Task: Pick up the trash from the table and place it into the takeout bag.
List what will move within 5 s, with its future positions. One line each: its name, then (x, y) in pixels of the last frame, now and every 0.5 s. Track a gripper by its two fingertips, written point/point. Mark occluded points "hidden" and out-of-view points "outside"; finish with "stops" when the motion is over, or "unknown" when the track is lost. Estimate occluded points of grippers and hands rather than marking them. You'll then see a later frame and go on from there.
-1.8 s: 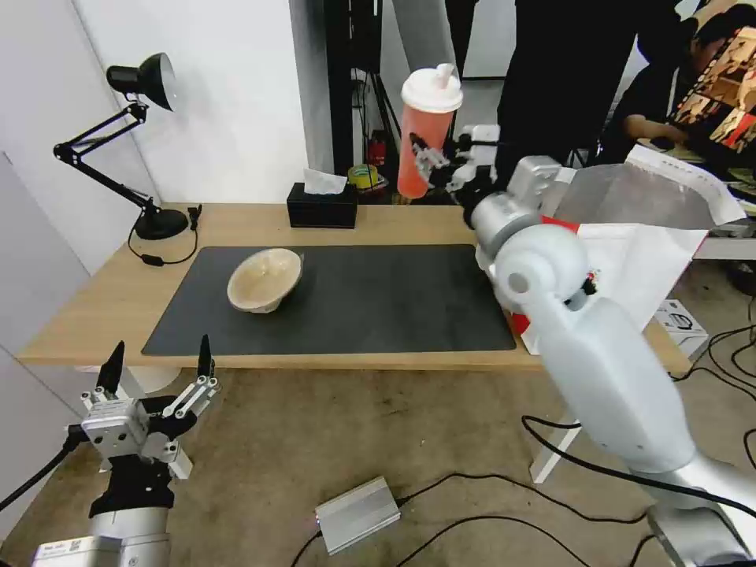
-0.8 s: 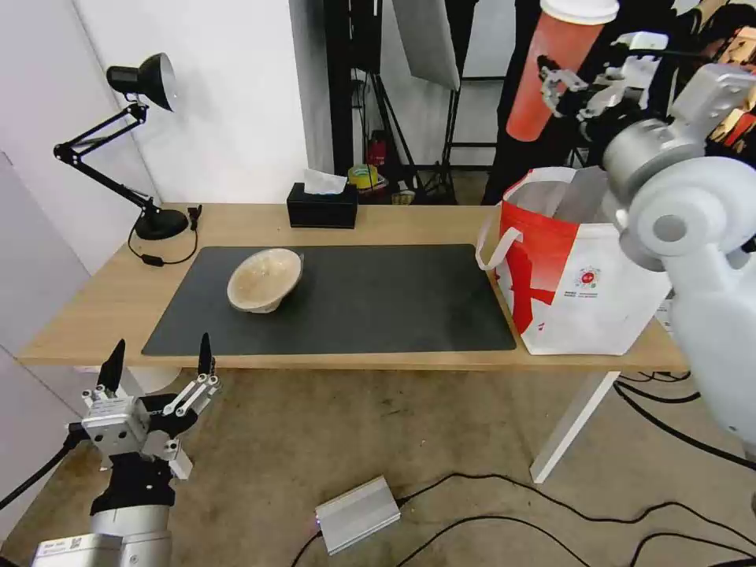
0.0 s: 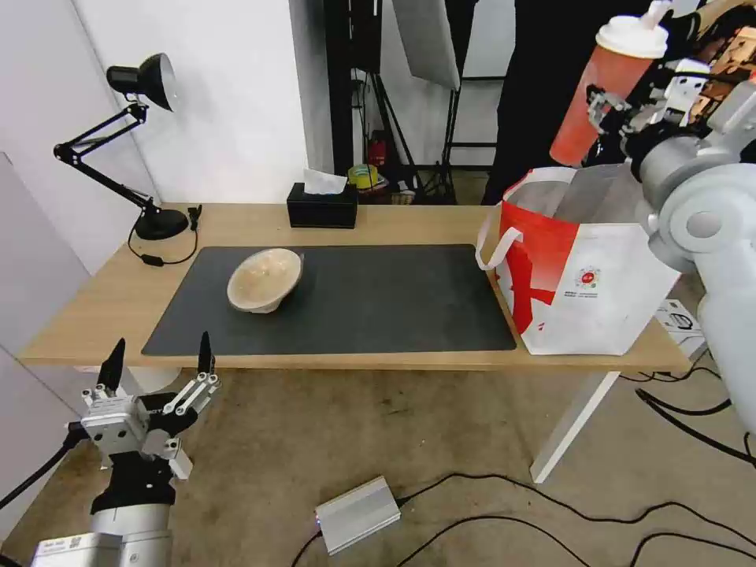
pink cup with white lid: (606, 87) (599, 115) (591, 143) (584, 170) (581, 183) (581, 185) hidden hidden hidden hidden hidden
robot's left gripper: (120, 346)/(207, 336) (122, 346)/(208, 337) (121, 346)/(208, 337) (121, 345)/(208, 335) (121, 344)/(208, 336) (120, 346)/(207, 337) (120, 346)/(207, 337) (119, 346)/(206, 337) (116, 343)/(203, 334) (106, 340)/(196, 331) (109, 337)/(200, 330)
robot's right gripper: (620, 99)/(592, 91) (626, 141)/(601, 130) (609, 157)/(588, 148) (595, 176)/(575, 168) (591, 186)/(572, 177) (599, 198)/(562, 173) (602, 198)/(561, 169) (604, 183)/(558, 155) (613, 138)/(555, 122) (576, 171)/(511, 171) (547, 239)/(484, 251)

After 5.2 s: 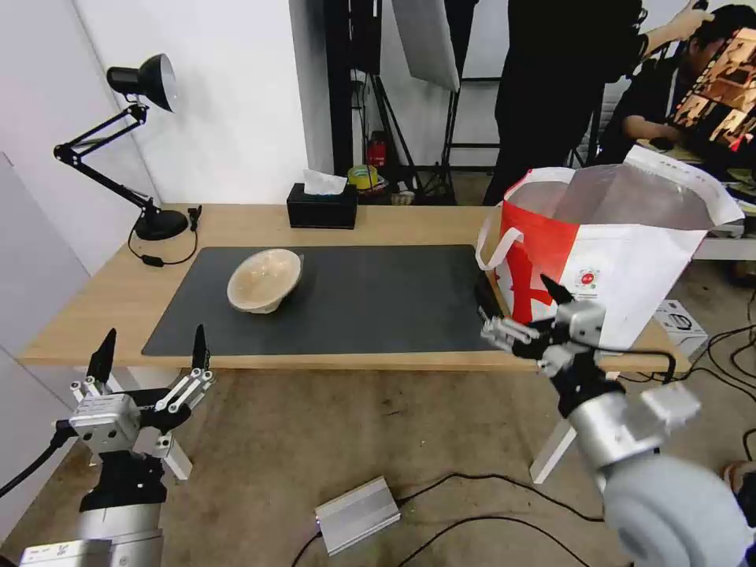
robot's left gripper: (111, 336)/(202, 330) (120, 336)/(211, 333) (131, 344)/(220, 343) (147, 339)/(231, 342) (162, 317)/(239, 321) (176, 301)/(244, 299) (192, 281)/(252, 278) (191, 284)/(242, 274) (200, 288)/(246, 273) (207, 284)/(250, 267) (206, 283)/(247, 266)
robot's right gripper: (543, 279)/(478, 292) (553, 313)/(484, 324) (582, 321)/(506, 327) (589, 330)/(513, 335) (578, 329)/(505, 335) (578, 330)/(506, 336) (586, 333)/(514, 337) stops

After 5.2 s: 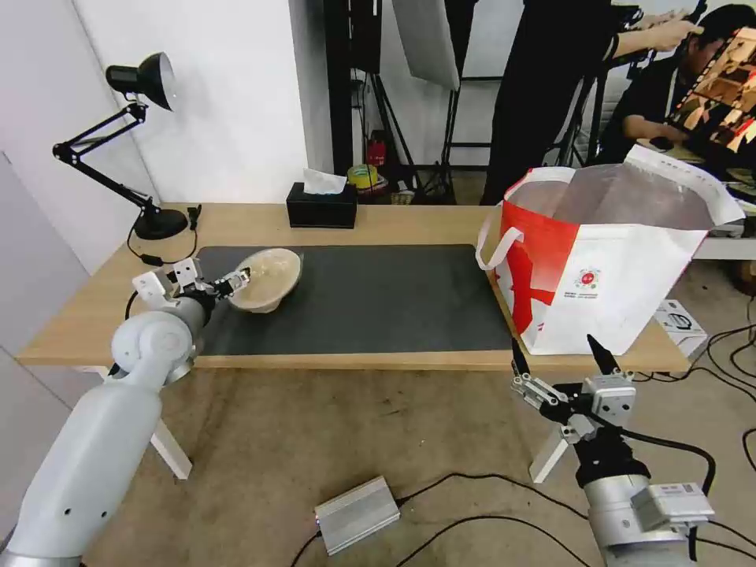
beige takeout bowl: (265, 280) (265, 280) (264, 279) (260, 277) (259, 275) (261, 274) (261, 270) (276, 245) (306, 223) (356, 183) (410, 139)
robot's left gripper: (209, 285)/(249, 268) (219, 289)/(257, 272) (224, 294)/(261, 276) (232, 300)/(266, 283) (246, 296)/(259, 289) (251, 289)/(251, 289) (245, 282)/(245, 282) (252, 261)/(252, 261) (291, 234)/(292, 234) (338, 198)/(338, 198) (383, 156)/(383, 156)

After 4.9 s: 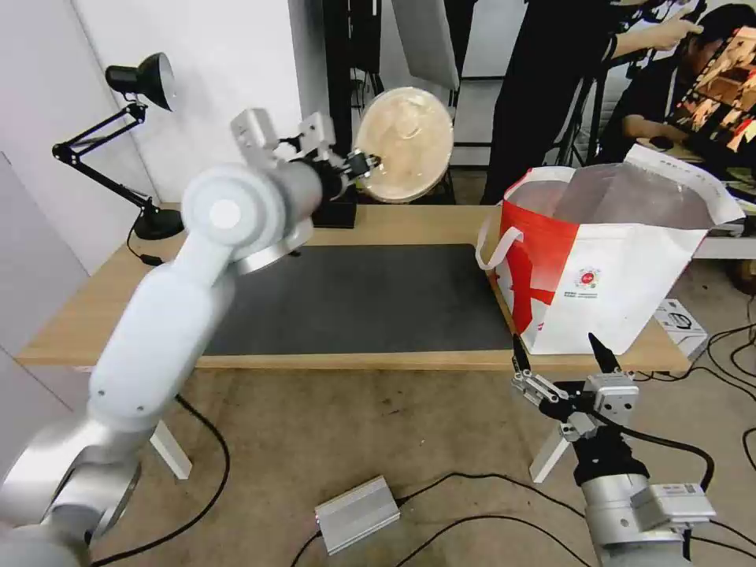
beige takeout bowl: (403, 144) (461, 118) (521, 97) (563, 99) (563, 125) (556, 154) (553, 174) (555, 174) (558, 171) hidden hidden
robot's left gripper: (379, 159)/(379, 159) (434, 136)/(435, 136) (493, 112)/(493, 112) (531, 108)/(531, 108) (528, 146)/(528, 146) (524, 170)/(524, 170) (521, 181)/(521, 181) (525, 178)/(525, 178) (527, 190)/(527, 190) (517, 191)/(539, 192) (499, 177)/(554, 178)
robot's right gripper: (590, 337)/(517, 338) (589, 338)/(516, 339) (588, 338)/(515, 339) (590, 338)/(517, 338) (594, 336)/(521, 335) (598, 333)/(524, 331) (600, 331)/(525, 329) stops

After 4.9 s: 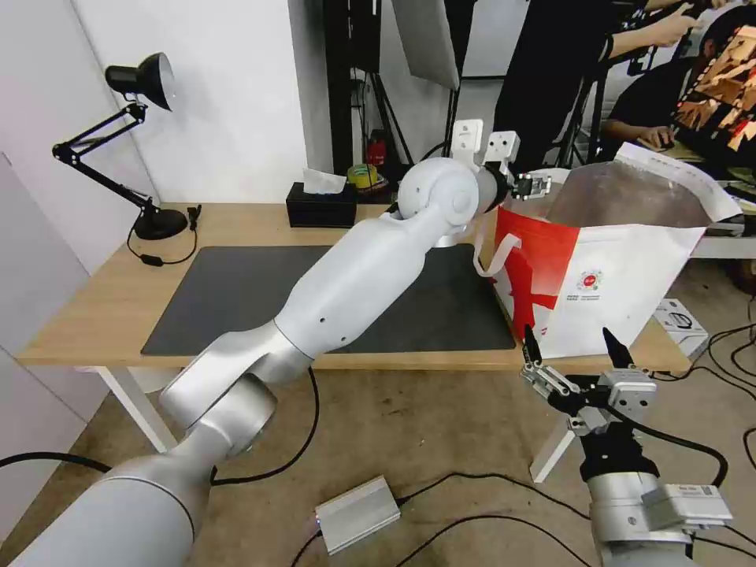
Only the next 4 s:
robot's left gripper: (503, 180)/(551, 181) (497, 167)/(556, 167) (431, 146)/(489, 146) (333, 176)/(389, 183) (207, 231)/(272, 241) (131, 292)/(210, 294) (140, 325)/(222, 324) (140, 331)/(225, 325) (143, 339)/(228, 332)
robot's right gripper: (604, 331)/(529, 328) (604, 332)/(529, 328) (602, 331)/(527, 329) (599, 330)/(524, 330) (591, 331)/(517, 331) (589, 333)/(514, 334) (591, 336)/(517, 336) (588, 332)/(514, 333) (593, 328)/(516, 330)

